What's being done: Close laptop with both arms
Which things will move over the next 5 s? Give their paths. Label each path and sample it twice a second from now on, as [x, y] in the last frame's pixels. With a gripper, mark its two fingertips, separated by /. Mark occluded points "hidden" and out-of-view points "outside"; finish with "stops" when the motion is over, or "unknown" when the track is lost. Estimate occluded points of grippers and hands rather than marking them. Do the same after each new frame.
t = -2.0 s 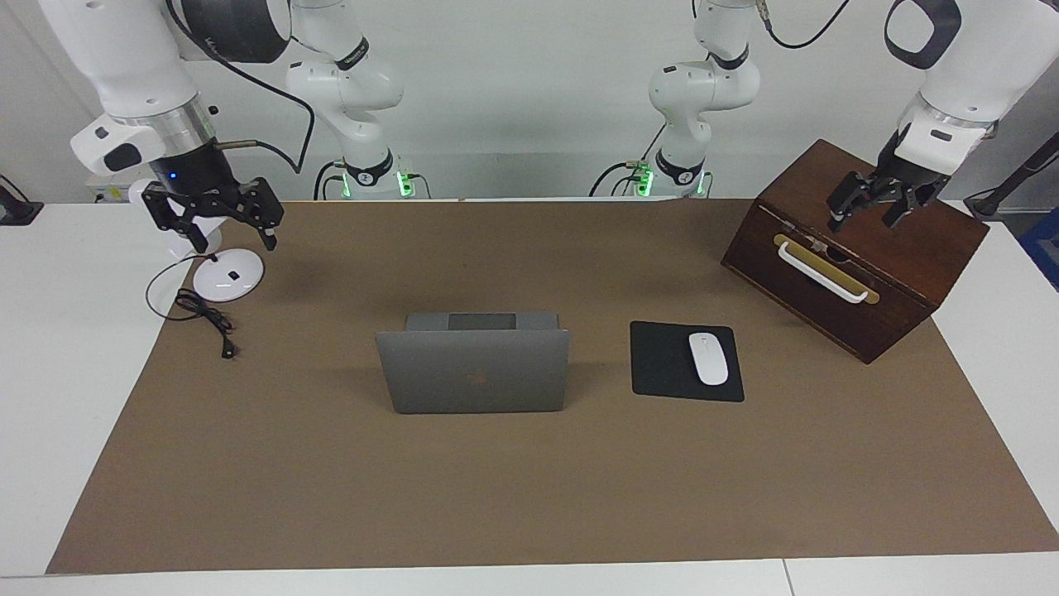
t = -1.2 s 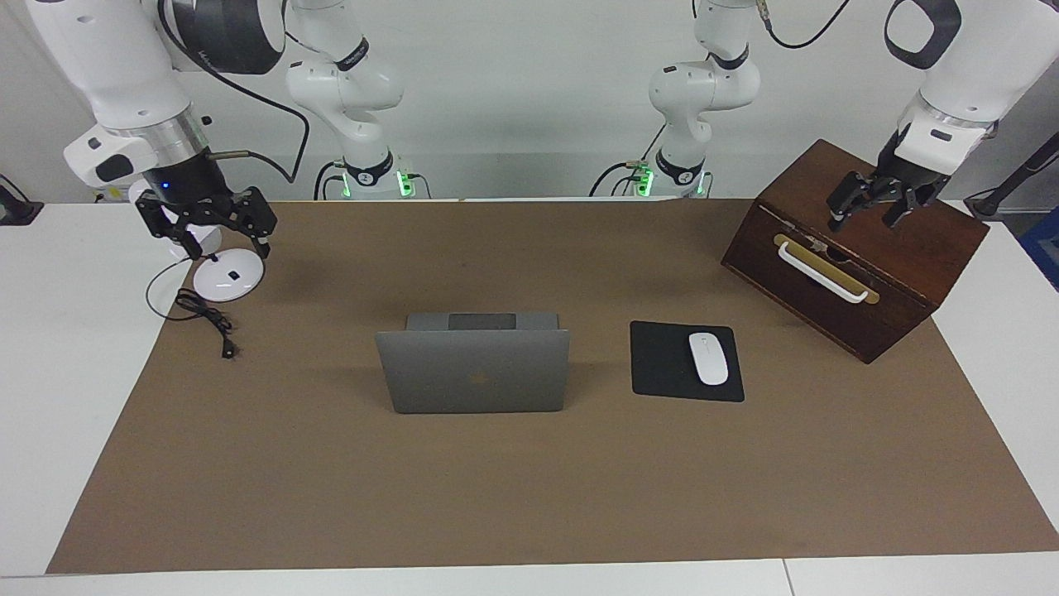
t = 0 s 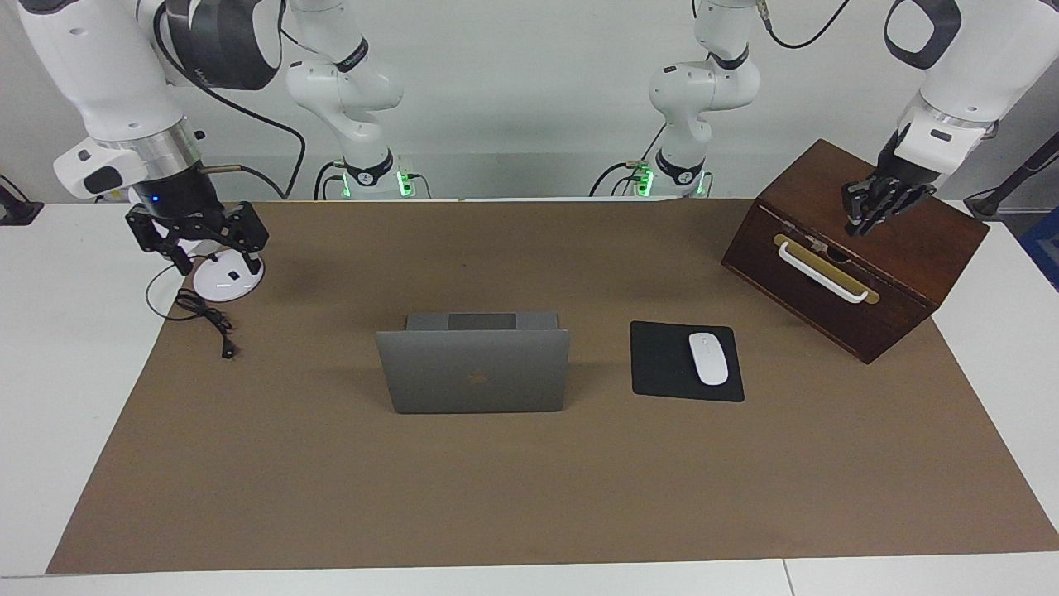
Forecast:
robot's left gripper: [850, 232]/[863, 230] [857, 232]/[857, 232] [838, 251]/[839, 251] [791, 265]/[791, 265] [739, 272]/[740, 272] [688, 284]/[689, 284] [637, 296]/[637, 296] [601, 309]/[601, 309] [580, 316]/[580, 316] [558, 325]/[558, 325] [541, 329]/[541, 329]
robot's right gripper: [190, 272]/[253, 271] [185, 269]/[250, 269] [190, 285]/[238, 284] [208, 319]/[209, 319] [218, 385]/[218, 385] [278, 441]/[278, 441] [359, 433]/[360, 433] [407, 416]/[408, 416] [424, 396]/[425, 396] [432, 374]/[433, 374] [438, 370]/[438, 370]

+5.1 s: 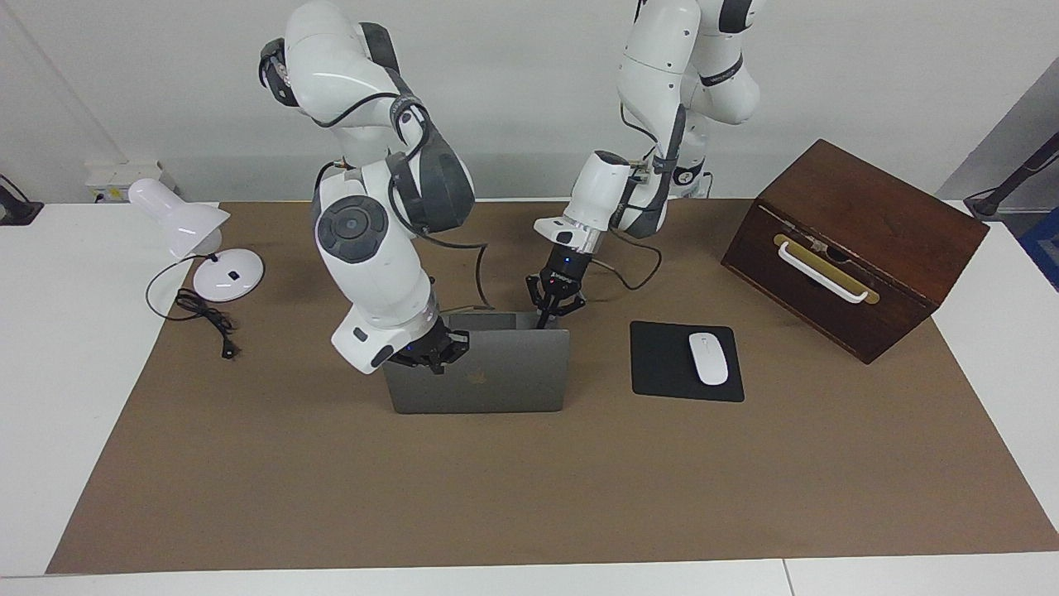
robot's right gripper: [438, 370]/[438, 370] [439, 351]/[440, 351] [432, 333]/[432, 333] [436, 333]/[436, 333] [439, 335]/[440, 335] stops

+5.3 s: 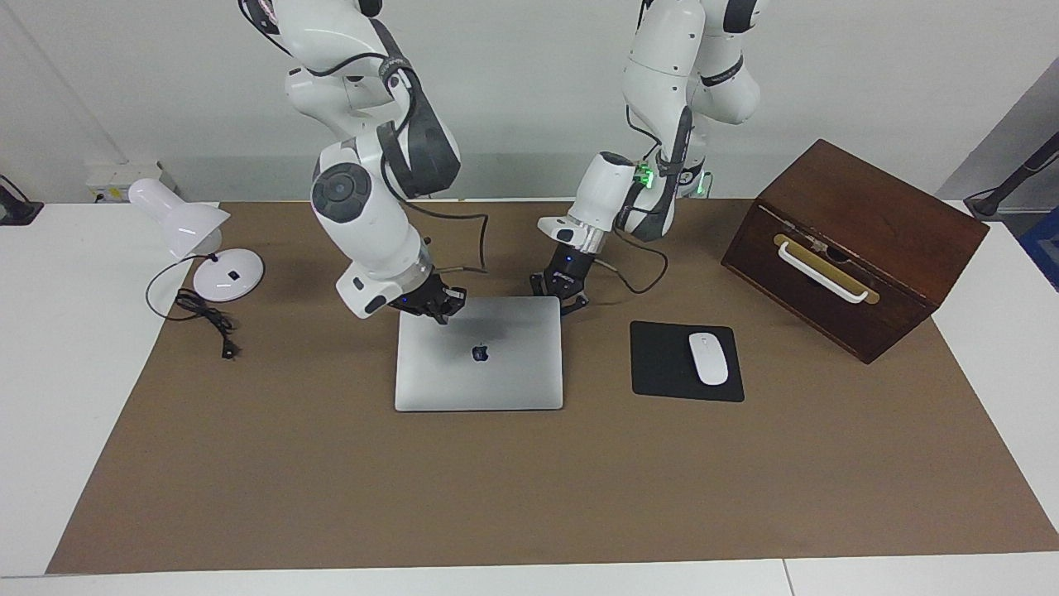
robot's left gripper: [542, 328]/[542, 328] [545, 329]/[545, 329] [551, 326]/[552, 326] [563, 314]/[564, 314] [588, 289]/[588, 289] [619, 270]/[619, 270] [675, 240]/[678, 241] [712, 220]/[756, 228] [777, 215]/[827, 217] [817, 200]/[869, 200] [813, 216]/[865, 215]
robot's right gripper: [443, 322]/[443, 322] [372, 282]/[372, 282] [284, 261]/[301, 258] [202, 251]/[267, 243] [177, 245]/[243, 241] [193, 242]/[257, 239] stops

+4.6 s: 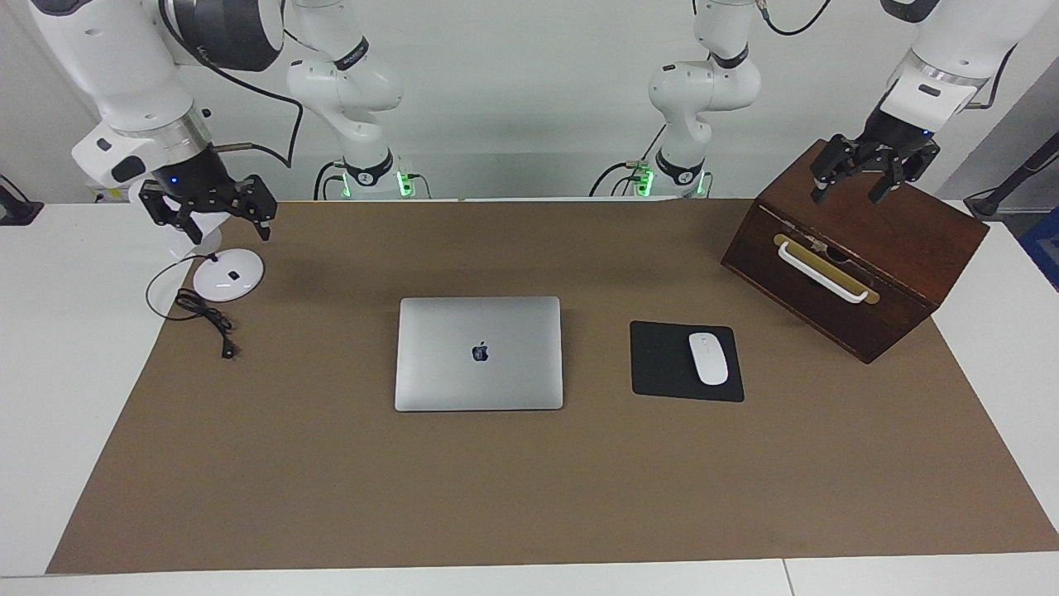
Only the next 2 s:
robot's left gripper: [820, 199]/[873, 199] [811, 220]/[863, 220] stops

